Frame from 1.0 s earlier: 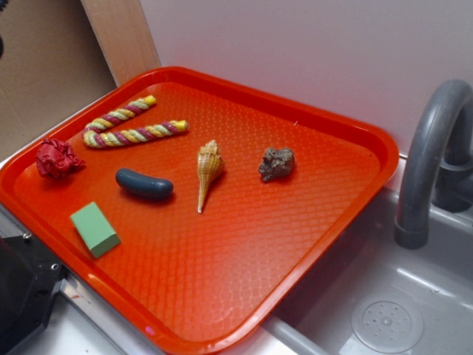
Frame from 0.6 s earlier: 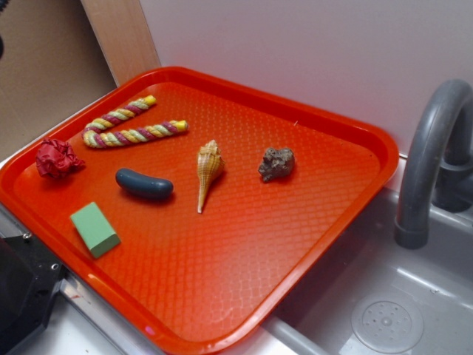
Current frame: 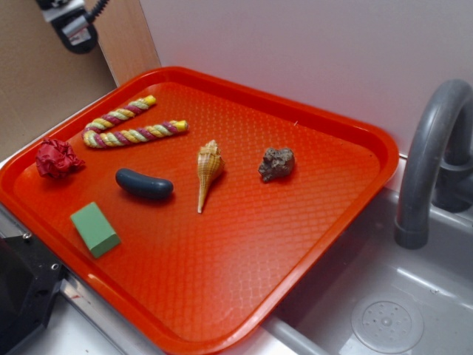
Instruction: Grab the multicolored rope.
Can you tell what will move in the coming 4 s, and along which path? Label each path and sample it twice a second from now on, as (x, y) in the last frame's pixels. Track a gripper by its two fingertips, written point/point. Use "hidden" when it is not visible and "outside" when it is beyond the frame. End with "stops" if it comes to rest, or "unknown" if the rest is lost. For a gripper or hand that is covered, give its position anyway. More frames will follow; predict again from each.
multicolored twisted rope: (130, 126) (130, 126) (130, 126) (130, 126) (129, 128) (127, 130) (122, 122) (110, 95) (101, 48)
robot's right gripper: (73, 2)/(91, 34) (127, 18)/(127, 54) (151, 85)/(151, 115) (152, 113)/(153, 144) (158, 131)/(157, 155) (163, 137)/(162, 153) (151, 122)/(151, 136) (133, 43)/(141, 58) outside

